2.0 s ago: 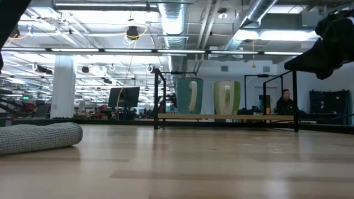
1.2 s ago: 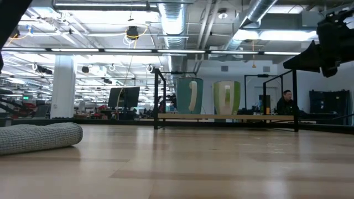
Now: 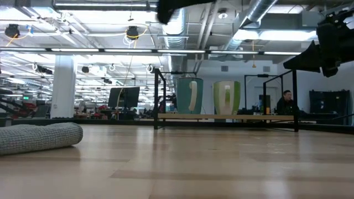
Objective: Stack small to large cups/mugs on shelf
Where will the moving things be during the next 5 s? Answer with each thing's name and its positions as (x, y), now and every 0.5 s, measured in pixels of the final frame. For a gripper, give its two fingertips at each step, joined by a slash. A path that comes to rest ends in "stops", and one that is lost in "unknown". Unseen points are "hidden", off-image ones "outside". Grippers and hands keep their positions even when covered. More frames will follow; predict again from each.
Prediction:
robot's left gripper: outside (138, 16)/outside (111, 32)/(111, 14) (103, 39)/(104, 25) (101, 46)/(102, 33) (101, 47)/(101, 35) (100, 53)/(101, 40) (100, 57)/(100, 45) (99, 58)/(100, 46) (98, 63)/(99, 51) (97, 65)/(99, 53)
robot's right gripper: (284, 65)/(285, 66) (285, 64)/(287, 66) (286, 64)/(288, 66) (288, 64)/(290, 65) (282, 63)/(284, 66) (271, 53)/(272, 56) (250, 64)/(252, 66) (237, 80)/(240, 82) (237, 86)/(240, 88) stops

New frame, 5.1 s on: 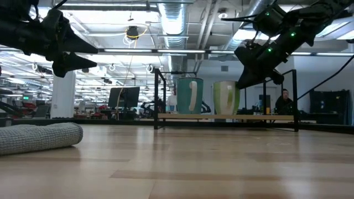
robot's left gripper: (97, 65)/(99, 53) (97, 67)/(98, 55) (97, 67)/(98, 56) (96, 68)/(98, 56) (96, 68)/(98, 56) (96, 68)/(98, 56) (96, 68)/(98, 56) (96, 68)/(97, 55) (96, 68)/(96, 54) (96, 68)/(96, 54) (94, 73)/(95, 59)
robot's right gripper: (235, 86)/(238, 88) (235, 86)/(238, 88) (230, 87)/(233, 89) (221, 97)/(224, 98) (231, 93)/(234, 94) (234, 94)/(237, 95) (239, 96)/(242, 96) (248, 65)/(250, 67) (266, 63)/(269, 65) (287, 59)/(289, 61) (303, 61)/(306, 62)

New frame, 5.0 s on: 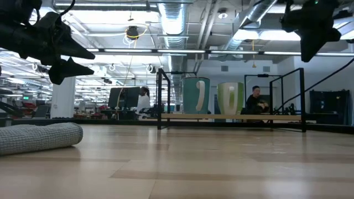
robot's left gripper: (94, 73)/(95, 59) (93, 75)/(94, 62) (93, 75)/(94, 62) (93, 75)/(94, 61) (93, 74)/(92, 61) (89, 76)/(83, 62) (85, 73)/(73, 60) (75, 72)/(56, 56) (77, 72)/(59, 56) (81, 74)/(66, 59) (83, 75)/(70, 61)
robot's right gripper: (303, 61)/(306, 62) (300, 66)/(303, 66) (303, 66)/(305, 65) (317, 61)/(320, 61) (336, 51)/(337, 53) outside outside outside stops

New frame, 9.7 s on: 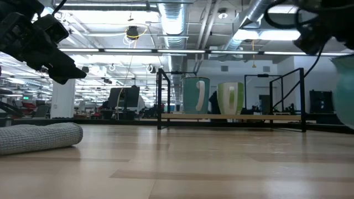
wide turquoise mug: (353, 92) (319, 81) (285, 70) (267, 66) (272, 73) (270, 77) (267, 81) (267, 89) (265, 93) (264, 95) (268, 98)
robot's left gripper: (85, 76)/(74, 64) (85, 76)/(73, 64) (85, 77)/(74, 64) (86, 79)/(81, 64) (88, 80)/(85, 66) (88, 80)/(85, 66) (88, 81)/(85, 67) stops
robot's right gripper: outside (325, 58)/(326, 58) (275, 55)/(276, 56) (268, 64)/(267, 64) (269, 69)/(269, 69) (265, 73)/(265, 73) (262, 73)/(261, 73) (260, 86)/(259, 86) (259, 88)/(258, 88) (256, 89)/(255, 89) (260, 93)/(258, 93)

